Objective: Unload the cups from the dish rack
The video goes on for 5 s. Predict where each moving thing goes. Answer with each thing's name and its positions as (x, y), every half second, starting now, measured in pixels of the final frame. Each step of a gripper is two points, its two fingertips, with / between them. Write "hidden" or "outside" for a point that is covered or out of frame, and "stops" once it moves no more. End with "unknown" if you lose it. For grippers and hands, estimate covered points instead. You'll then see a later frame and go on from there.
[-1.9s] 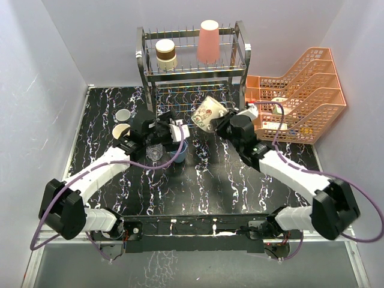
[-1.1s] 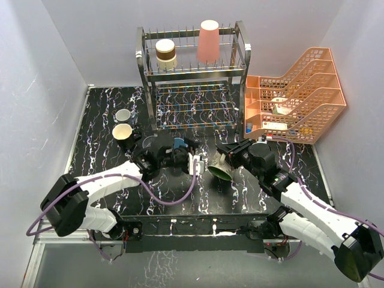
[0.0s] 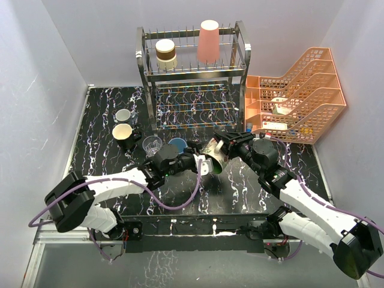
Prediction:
floral mug with green interior: (215, 156) (214, 151) (208, 151) (208, 150) (211, 148) stops
tall pink cup: (208, 42) (208, 42) (208, 42) (208, 42) (208, 42) (208, 42) (208, 42) (204, 39) (200, 37) (199, 32) (215, 27)
robot's left gripper: (208, 144)/(211, 157) (211, 138)/(211, 140) (202, 139)/(202, 140) (210, 137)/(210, 138) (207, 126)/(208, 140) (165, 105)/(175, 122) (153, 128)/(163, 146) (155, 133)/(163, 152) (154, 135)/(162, 155) (154, 138)/(162, 157) (155, 123)/(166, 143)
robot's right gripper: (215, 131)/(214, 134) (219, 129)/(217, 133) (233, 139)/(228, 157) (235, 142)/(242, 158) (245, 126)/(262, 138) (237, 71)/(259, 77) (205, 40)/(225, 40) (192, 45)/(212, 42) (191, 43)/(212, 40) (189, 37)/(206, 34) (201, 22)/(220, 21)

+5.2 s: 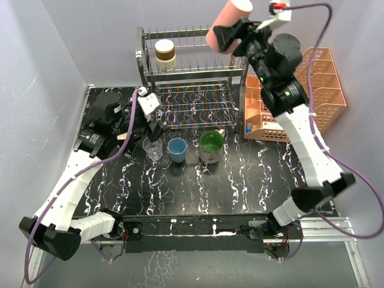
tall pink cup: (229, 25) (220, 98) (208, 119) (202, 124) (203, 126) (216, 145) (227, 156) (229, 158) (231, 157) (233, 154) (233, 154)
robot's left gripper: (160, 106)/(171, 127) (194, 109)/(200, 132) (192, 107)/(198, 126) (195, 116)/(195, 117) (197, 114)/(198, 116) (217, 133)/(217, 134) (232, 149)/(232, 150) (232, 154)/(232, 155) (241, 145)/(235, 158) (246, 123)/(242, 142) (171, 94)/(181, 114)
robot's right gripper: (216, 27)/(235, 28) (213, 96)/(220, 105) (204, 115)/(208, 127) (195, 119)/(196, 132) (224, 117)/(231, 131) (269, 108)/(282, 125) (282, 96)/(296, 113) (284, 93)/(300, 110) (283, 93)/(299, 109) (284, 87)/(301, 102) (227, 56)/(249, 63)

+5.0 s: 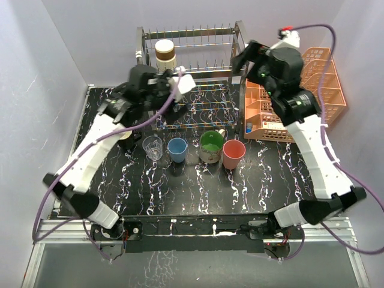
cream cup with brown band: (166, 54) (166, 54) (166, 54) (167, 53) (166, 50) (166, 47) (177, 25) (182, 80) (173, 116) (167, 137) (164, 156)
robot's left gripper: (176, 94)/(186, 114) (149, 127)/(160, 145) (143, 147)/(152, 166) (144, 145)/(153, 164) (145, 135)/(156, 153) (141, 122)/(155, 139) (138, 101)/(156, 117) (149, 90)/(165, 107) (155, 109)/(166, 126) (159, 125)/(162, 130) (162, 139)/(162, 141)
robot's right gripper: (234, 59)/(256, 67) (157, 62)/(180, 58) (154, 54)/(178, 49) (160, 49)/(180, 44) (160, 46)/(174, 42) (162, 41)/(174, 38) (175, 17)/(190, 15) (187, 68)/(198, 68) (178, 105)/(185, 110) (170, 121)/(174, 129) (185, 126)/(193, 139)

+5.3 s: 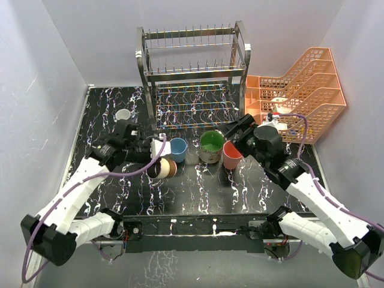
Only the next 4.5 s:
cream cup with brown band: (162, 169) (165, 180) (168, 185) stops
robot's left gripper: (161, 160)/(161, 162) (164, 177)/(164, 178) (166, 173)/(167, 180) (160, 142)/(166, 162) (115, 139)/(134, 149) (120, 149)/(138, 156) (119, 151)/(137, 153) (119, 146)/(137, 147) stops
robot's right gripper: (219, 126)/(231, 139) (240, 136)/(257, 148) (248, 139)/(266, 152) (255, 137)/(274, 149) (270, 144)/(289, 157) (269, 149)/(288, 159) (271, 146)/(289, 156) (268, 142)/(286, 151) (257, 141)/(276, 144) (256, 139)/(275, 142)

